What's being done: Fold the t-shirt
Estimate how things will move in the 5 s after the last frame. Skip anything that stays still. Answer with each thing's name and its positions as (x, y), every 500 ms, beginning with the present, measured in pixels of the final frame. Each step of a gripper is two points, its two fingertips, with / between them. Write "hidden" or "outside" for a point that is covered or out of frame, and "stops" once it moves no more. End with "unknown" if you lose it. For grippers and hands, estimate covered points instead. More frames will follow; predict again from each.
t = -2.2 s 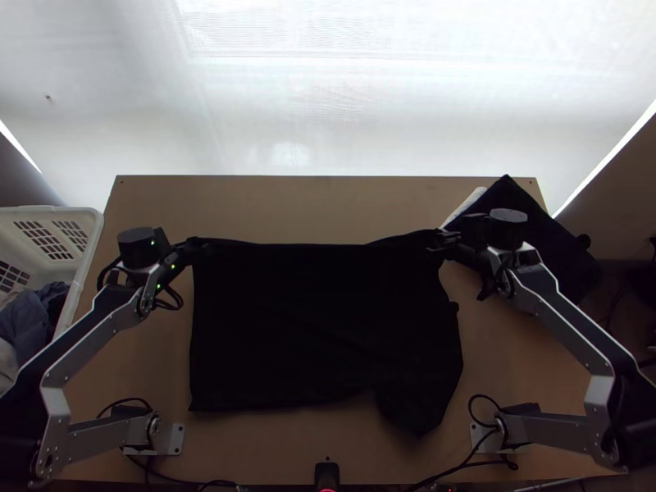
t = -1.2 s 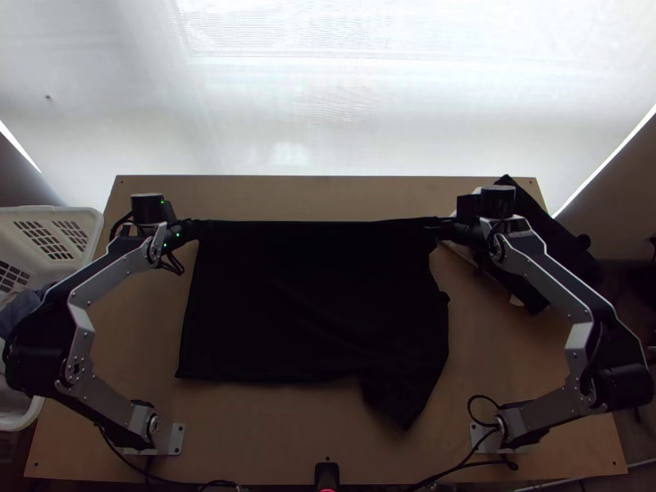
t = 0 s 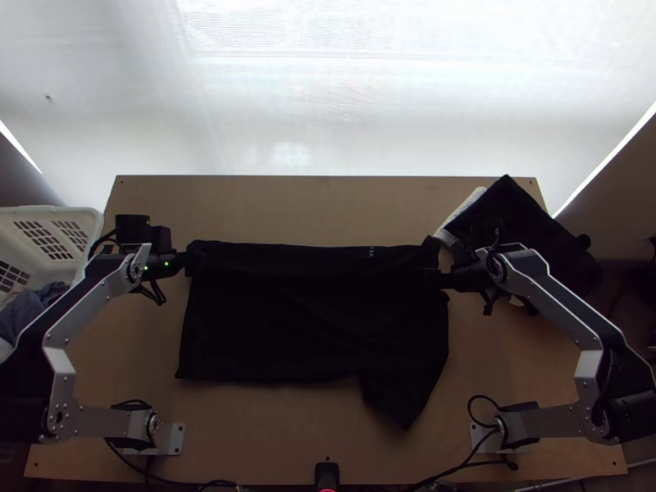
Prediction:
black t-shirt: (319, 316) (319, 316) (319, 316) (317, 316) (317, 316) (317, 316) (317, 312) (318, 301) (320, 286) (320, 276) (320, 275)
robot's left gripper: (183, 264)/(208, 260) (169, 296)/(199, 295) (171, 293)/(201, 292) (161, 312)/(193, 311) (160, 364)/(192, 372) (170, 367)/(200, 379) (189, 368)/(189, 368) (180, 326)/(180, 326) (178, 281)/(178, 281) (184, 263)/(184, 263) (197, 269)/(197, 269)
robot's right gripper: (416, 286)/(445, 286) (423, 346)/(455, 347) (420, 369)/(450, 369) (421, 364)/(429, 363) (423, 357)/(423, 357) (422, 355)/(422, 355) (422, 352)/(422, 352) (426, 333)/(426, 333) (421, 304)/(421, 304) (419, 274)/(419, 274) (414, 268)/(432, 265)

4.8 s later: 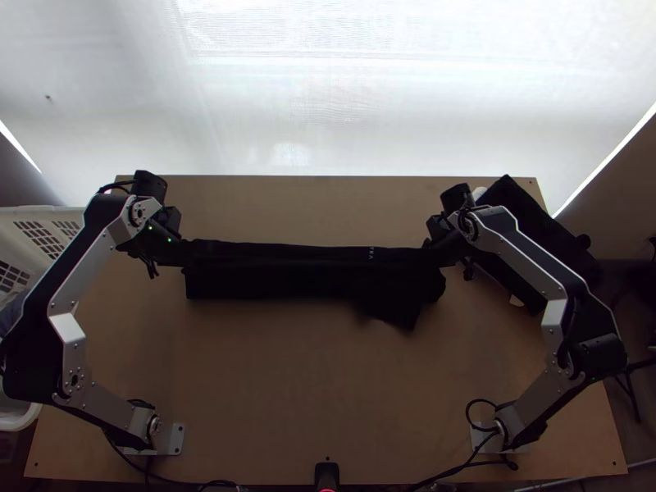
robot's left gripper: (193, 268)/(193, 268) (201, 271)/(201, 271) (202, 271)/(202, 271) (192, 267)/(192, 267) (189, 267)/(189, 267) (189, 267)/(189, 267) (187, 269)/(187, 269) (199, 282)/(199, 282) (197, 279)/(197, 279) (194, 268)/(194, 268) (195, 263)/(195, 263)
robot's right gripper: (416, 267)/(422, 266) (424, 292)/(452, 290) (403, 328)/(424, 324) (399, 324)/(415, 321) (405, 323)/(422, 320) (410, 318)/(414, 317) (423, 333)/(423, 333) (421, 366)/(421, 366) (419, 324)/(419, 324) (413, 282)/(413, 282) (410, 267)/(410, 267)

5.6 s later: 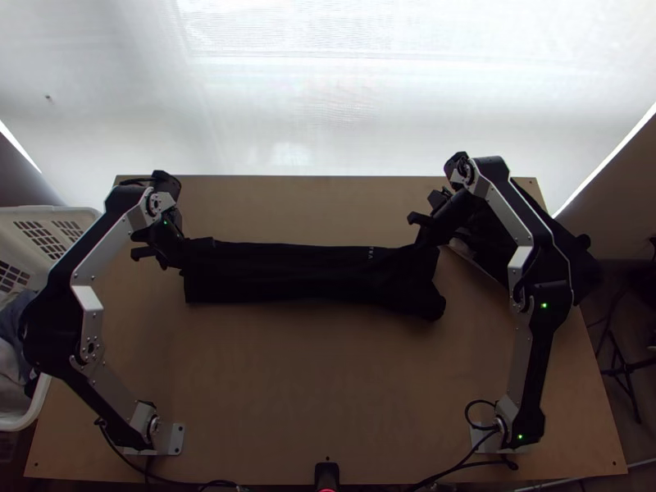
robot's left gripper: (188, 271)/(188, 271) (190, 273)/(190, 273) (204, 270)/(204, 270) (207, 267)/(207, 267) (198, 263)/(198, 263) (184, 265)/(213, 258) (163, 275)/(192, 262) (161, 276)/(188, 262) (175, 281)/(197, 269) (182, 275)/(201, 264) (204, 274)/(221, 265)
robot's right gripper: (414, 251)/(414, 251) (415, 252)/(415, 252) (410, 244)/(422, 245) (373, 291)/(386, 291) (357, 289)/(369, 288) (351, 266)/(363, 264) (311, 273)/(322, 268) (285, 271)/(299, 259) (287, 273)/(300, 261) (290, 277)/(303, 264) (294, 272)/(307, 260)

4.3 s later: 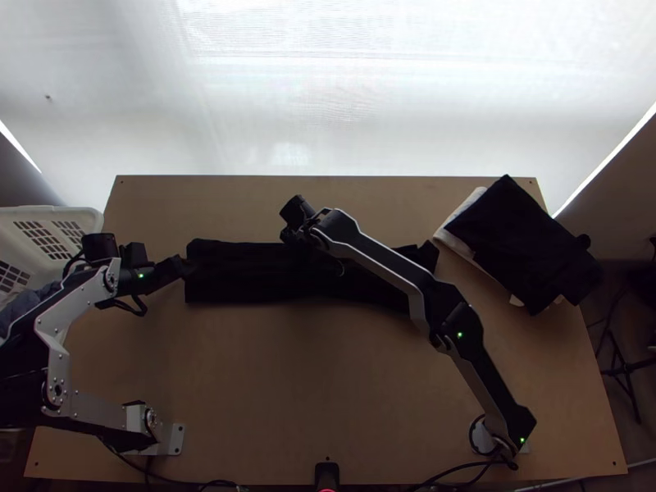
black t-shirt: (316, 275) (316, 275) (306, 274) (291, 273) (259, 272) (271, 268) (295, 270) (316, 272) (321, 274) stops
robot's left gripper: (179, 279)/(199, 268) (193, 273)/(211, 263) (218, 274)/(225, 270) (185, 265)/(186, 265) (143, 258)/(145, 258) (209, 246)/(211, 246) (290, 255)/(291, 255) (346, 277)/(354, 281) (342, 225)/(368, 235) (271, 207)/(297, 211) (250, 217)/(276, 219)
robot's right gripper: (289, 276)/(302, 263) (292, 275)/(305, 263) (298, 261)/(313, 250) (352, 220)/(371, 211) (394, 220)/(413, 213) (403, 228)/(422, 221) (405, 241)/(424, 234) (415, 252)/(434, 246) (398, 258)/(417, 252) (350, 249)/(366, 243) (316, 245)/(331, 245)

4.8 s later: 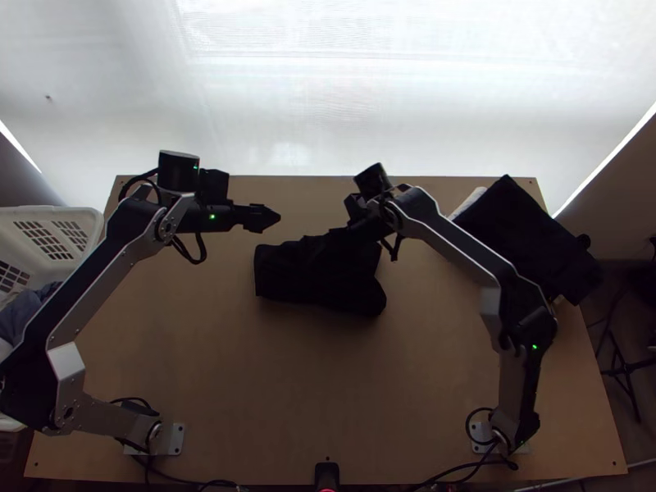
robot's left gripper: (256, 217)/(282, 220) (245, 218)/(272, 220) (242, 215)/(268, 218) (247, 217)/(273, 219) (246, 219)/(273, 221) (242, 220)/(269, 222) (239, 221)/(266, 222) (237, 215)/(264, 216) (245, 215)/(272, 217) (245, 228)/(272, 229) (239, 246)/(268, 249)
robot's right gripper: (324, 249)/(337, 248) (313, 246)/(329, 247) (333, 245)/(334, 245) (370, 244)/(373, 244) (358, 267)/(375, 264) (336, 292)/(350, 281) (333, 284)/(343, 274) (358, 278)/(359, 278) (386, 289)/(386, 289) (386, 276)/(415, 259) (329, 249)/(357, 229)

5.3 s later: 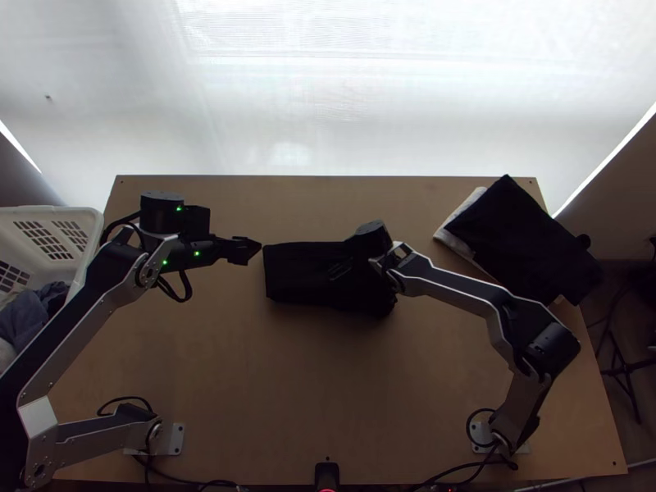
black t-shirt: (330, 276) (330, 276) (331, 277) (331, 277) (332, 278) (332, 278) (331, 278) (331, 275) (366, 248) (425, 210) (488, 165)
robot's left gripper: (233, 246)/(262, 249) (228, 245)/(257, 248) (228, 242)/(256, 244) (229, 241)/(258, 243) (236, 239)/(265, 241) (239, 236)/(268, 238) (236, 233)/(265, 236) (231, 229)/(260, 231) stops
robot's right gripper: (328, 269)/(355, 252) (333, 243)/(365, 227) (349, 285)/(378, 269) (354, 292)/(383, 278) (391, 260)/(413, 269) (392, 263)/(409, 279) (365, 272)/(383, 284) (342, 289)/(356, 290) (386, 252)/(388, 252) (418, 201)/(420, 201) (491, 156)/(492, 156)

